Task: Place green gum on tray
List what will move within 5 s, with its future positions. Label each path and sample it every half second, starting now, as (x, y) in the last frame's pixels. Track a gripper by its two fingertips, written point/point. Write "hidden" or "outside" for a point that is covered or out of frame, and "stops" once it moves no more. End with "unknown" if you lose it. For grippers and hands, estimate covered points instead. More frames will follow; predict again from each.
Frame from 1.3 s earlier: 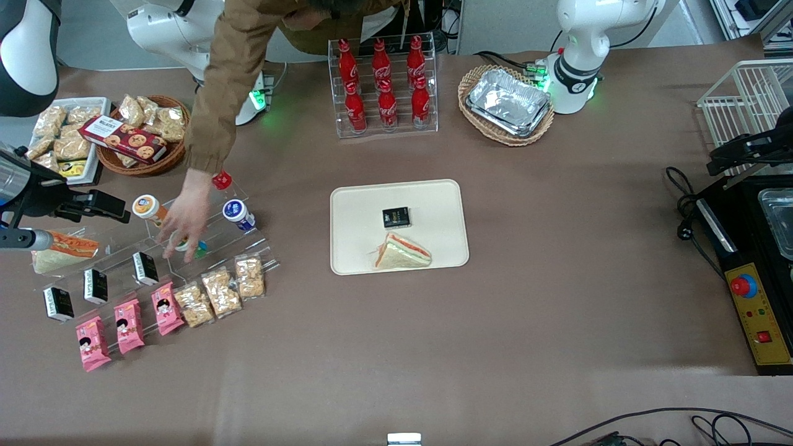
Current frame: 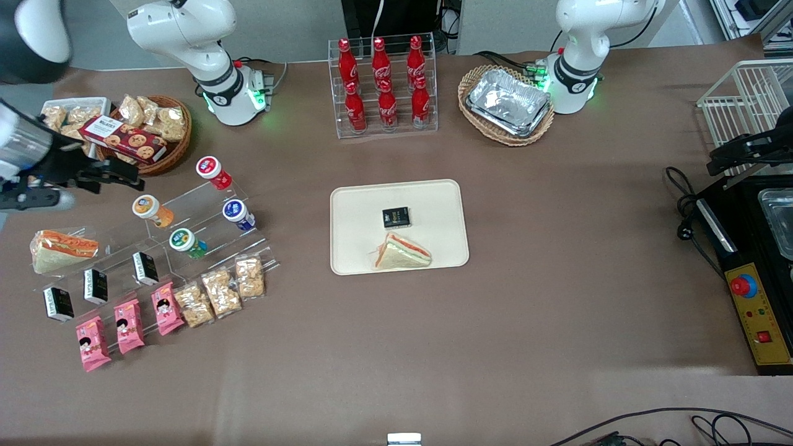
green gum bottle with white lid: (188, 243) (188, 243) (188, 243) (188, 243) (185, 242) (159, 229) (179, 209) (258, 201) (331, 208) hidden hidden
gripper: (102, 190)/(142, 187) (147, 216)/(182, 214) (163, 238)/(197, 233) (171, 244)/(203, 239) (177, 244)/(197, 241) (147, 231)/(169, 226) (125, 204)/(150, 200) (240, 194)/(264, 193) (319, 205)/(340, 204) (339, 214)/(357, 213) (335, 215)/(362, 215)

